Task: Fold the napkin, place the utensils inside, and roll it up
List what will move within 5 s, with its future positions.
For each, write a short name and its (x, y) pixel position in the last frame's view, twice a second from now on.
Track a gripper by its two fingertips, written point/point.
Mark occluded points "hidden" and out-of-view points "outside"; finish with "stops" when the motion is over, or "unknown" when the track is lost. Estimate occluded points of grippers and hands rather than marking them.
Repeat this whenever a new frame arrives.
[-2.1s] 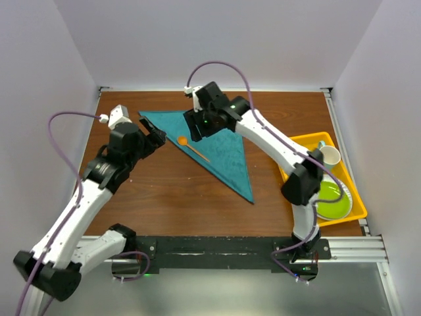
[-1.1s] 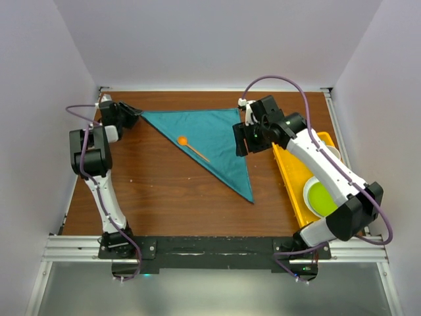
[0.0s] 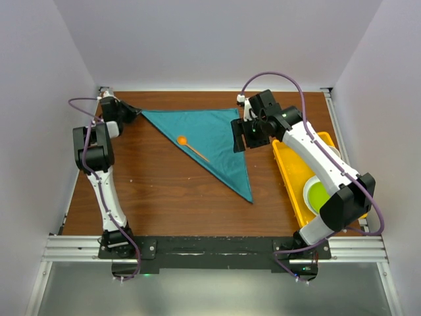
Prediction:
teal cloth napkin: (210, 141) (213, 142) (216, 145) (218, 147) stops
robot's left gripper: (140, 110)/(140, 110) (168, 102)/(168, 102) (194, 126)/(194, 126) (205, 138)/(205, 138) (205, 146)/(205, 146) (204, 150)/(204, 150) (205, 154)/(205, 154) (202, 155)/(210, 153) (221, 149)/(226, 150) (249, 188)/(254, 197) (248, 198)/(252, 208)
robot's right gripper: (235, 151)/(249, 147) (236, 157)/(250, 153) (236, 167)/(250, 163) (236, 169)/(250, 165) (236, 170)/(250, 167) (236, 173)/(250, 170) (236, 174)/(250, 172) (232, 175)/(246, 173) (255, 171)/(270, 172) (278, 161)/(296, 164) (280, 162)/(299, 166)

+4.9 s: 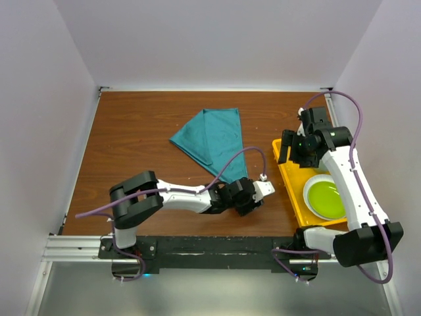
teal cloth napkin: (218, 147) (218, 147) (217, 146) (215, 142) (211, 137) stops
robot's left gripper: (248, 196)/(252, 206) (252, 196)/(254, 201) (249, 192)/(249, 192) (235, 156)/(235, 156) (199, 140)/(199, 140) (181, 132)/(181, 132) (181, 138)/(181, 138) (183, 132)/(183, 132) (172, 135)/(181, 130) (181, 128)/(184, 127) (176, 137)/(189, 132)
robot's right gripper: (279, 162)/(299, 166) (278, 164)/(297, 167) (275, 165)/(294, 169) (271, 164)/(290, 168) (267, 162)/(286, 166) (267, 160)/(285, 164) (265, 160)/(284, 164) (258, 158)/(276, 163) (230, 147)/(244, 152) (220, 131)/(229, 136) (224, 131)/(233, 136)

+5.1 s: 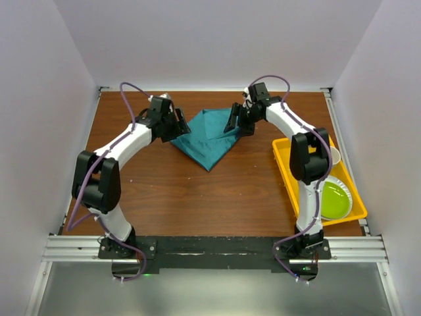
robot's left gripper: (176, 137)/(189, 131) (172, 140)/(185, 132) (173, 145)/(182, 139) (177, 141)/(178, 141) (191, 137)/(191, 137) (196, 129)/(196, 129) (199, 132)/(199, 132) (197, 132)/(197, 132) (193, 135)/(193, 135) (179, 142)/(186, 141) (173, 134)/(184, 131)
robot's right gripper: (225, 131)/(236, 136) (233, 129)/(245, 133) (237, 131)/(249, 135) (238, 133)/(250, 136) (236, 132)/(248, 137) (228, 131)/(236, 136) (223, 123)/(231, 126) (226, 134)/(234, 136) (230, 134)/(238, 136) (229, 132)/(236, 134) (225, 124)/(233, 127)

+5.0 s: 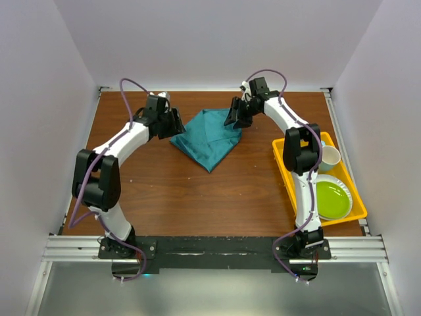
robot's left gripper: (173, 134)/(184, 131) (182, 146)/(190, 143) (185, 142)/(186, 142) (190, 138)/(190, 138) (185, 142)/(185, 142) (179, 142)/(184, 141) (185, 129)/(185, 128) (186, 137)/(186, 137) (182, 143)/(182, 143) (181, 139)/(181, 139) (176, 145)/(176, 145)
robot's right gripper: (225, 124)/(233, 128) (224, 125)/(233, 128) (226, 129)/(235, 131) (230, 132)/(239, 134) (232, 134)/(240, 136) (233, 134)/(241, 136) (232, 128)/(241, 130) (227, 132)/(234, 135) (229, 137)/(236, 139) (224, 130)/(231, 132) (228, 141)/(235, 143)

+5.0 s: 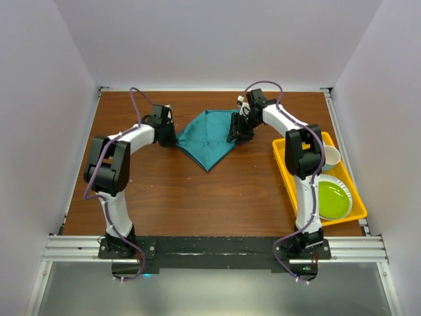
robot's left gripper: (176, 144)/(176, 144) (173, 132)/(182, 130) (152, 152)/(158, 149) (139, 156)/(146, 153) (143, 159)/(148, 156) (144, 160)/(150, 158) (145, 160)/(151, 158) (146, 164)/(160, 152) (164, 167)/(173, 153) (169, 158)/(178, 144) (177, 152)/(181, 147)
robot's right gripper: (227, 141)/(235, 143) (225, 133)/(241, 134) (197, 155)/(212, 143) (191, 162)/(202, 150) (187, 163)/(195, 152) (188, 160)/(196, 150) (191, 159)/(196, 152) (193, 155)/(194, 155) (191, 161)/(191, 161) stops

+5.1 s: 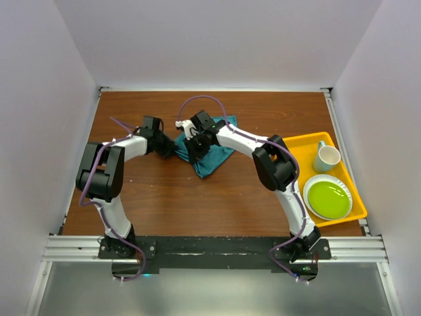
robot's left gripper: (177, 152)/(179, 149) (177, 153)/(177, 153) (177, 154)/(177, 154) (177, 154)/(177, 154) (176, 154)/(176, 154) (159, 147)/(169, 140) (182, 151)/(187, 148) (191, 151)/(191, 151) stops
robot's right gripper: (191, 163)/(192, 162) (188, 165)/(193, 161) (184, 174)/(193, 162) (185, 165)/(190, 157) (187, 161)/(187, 161) (186, 166)/(186, 166) (191, 165)/(191, 165) (192, 164)/(192, 164) (192, 164)/(192, 164) (192, 163)/(194, 164) (194, 157)/(203, 159)

